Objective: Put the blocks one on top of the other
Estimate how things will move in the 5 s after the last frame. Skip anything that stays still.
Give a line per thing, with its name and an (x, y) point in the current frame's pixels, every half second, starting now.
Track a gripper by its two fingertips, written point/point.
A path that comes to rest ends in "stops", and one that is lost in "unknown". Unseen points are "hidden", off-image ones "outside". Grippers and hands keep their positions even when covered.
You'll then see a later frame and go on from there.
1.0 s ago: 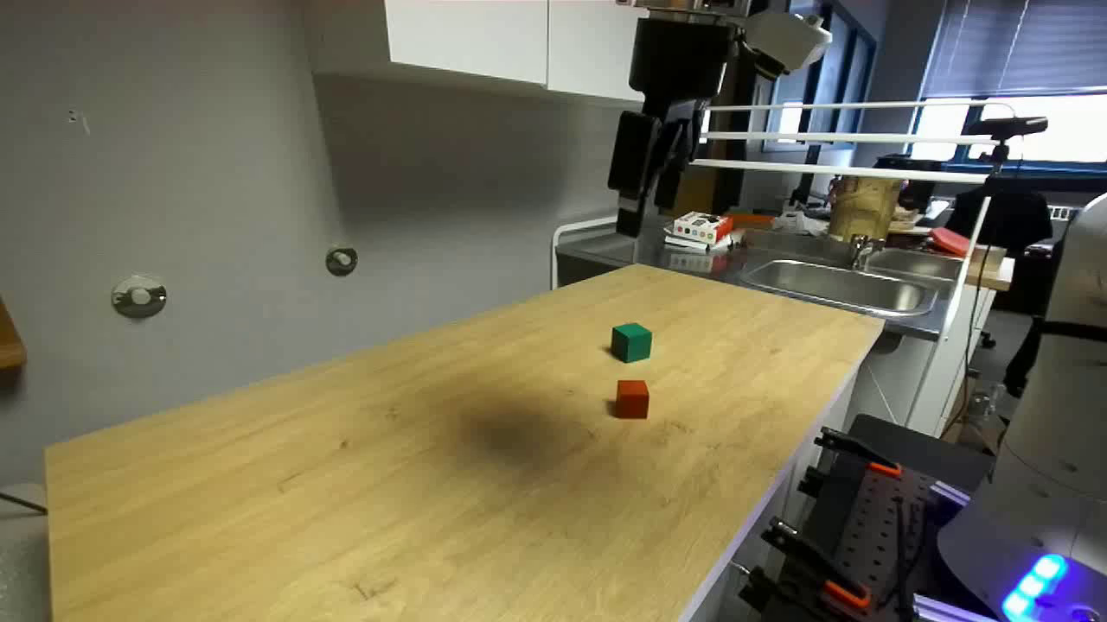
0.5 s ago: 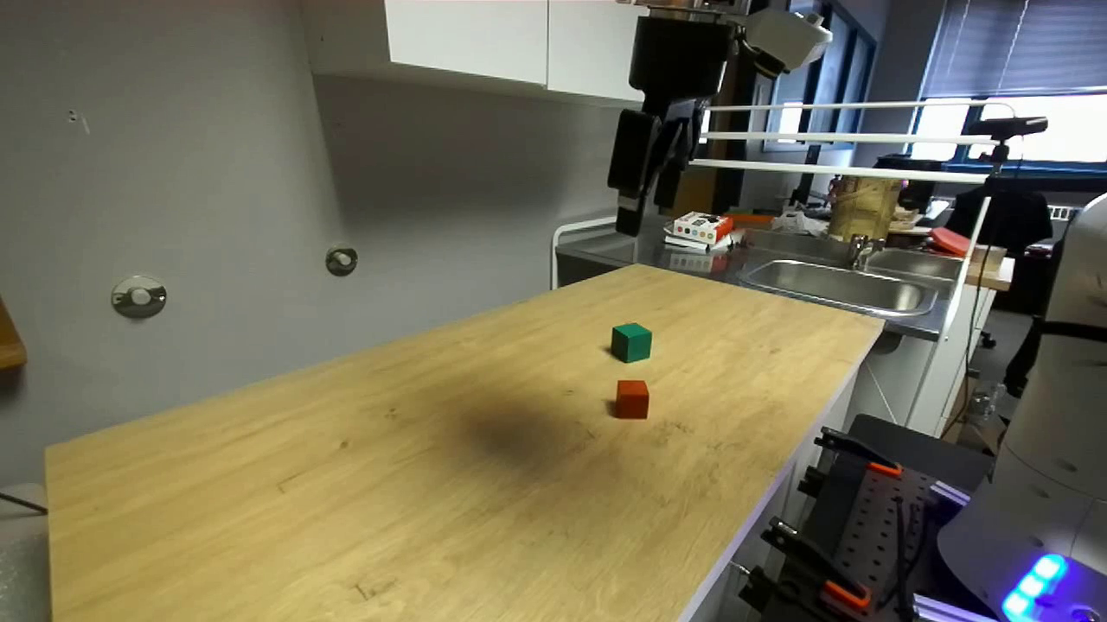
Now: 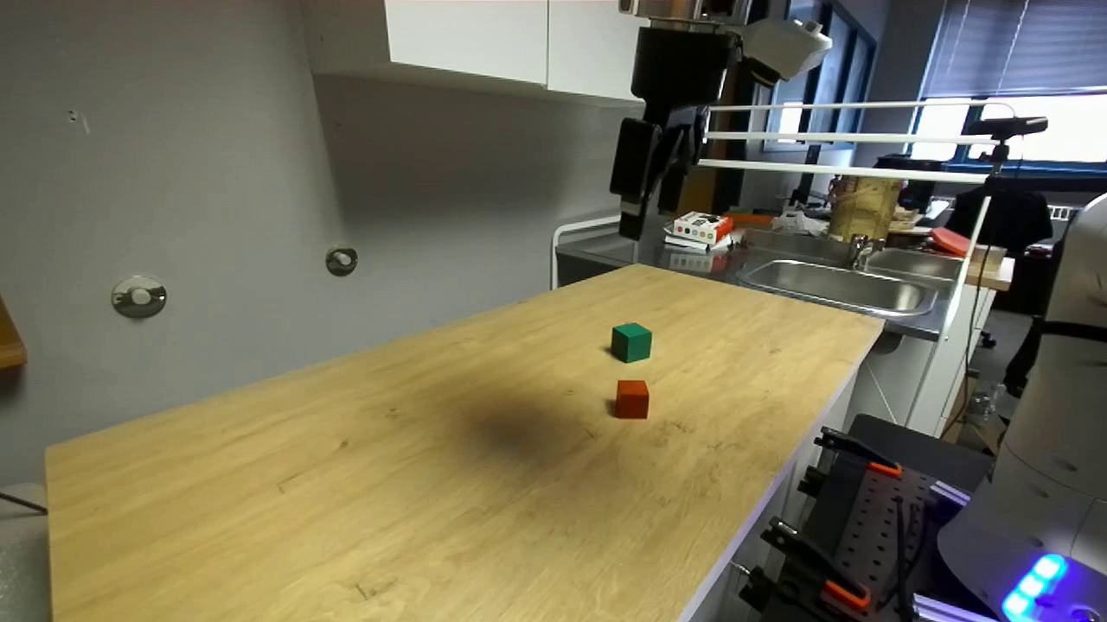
red block: (631, 399) (631, 399) (631, 399) (631, 399) (631, 399) (630, 400) (621, 404) (616, 376) (617, 329) (632, 300) (637, 309)
gripper: (666, 208)/(632, 233) (669, 244)/(632, 264) (668, 302)/(626, 315) (671, 354)/(624, 364) (655, 367)/(606, 376) (646, 386)/(595, 394) (637, 399)/(606, 403) (630, 385)/(605, 387) (626, 321)/(603, 321) (643, 298)/(621, 298) (647, 308)/(625, 309)

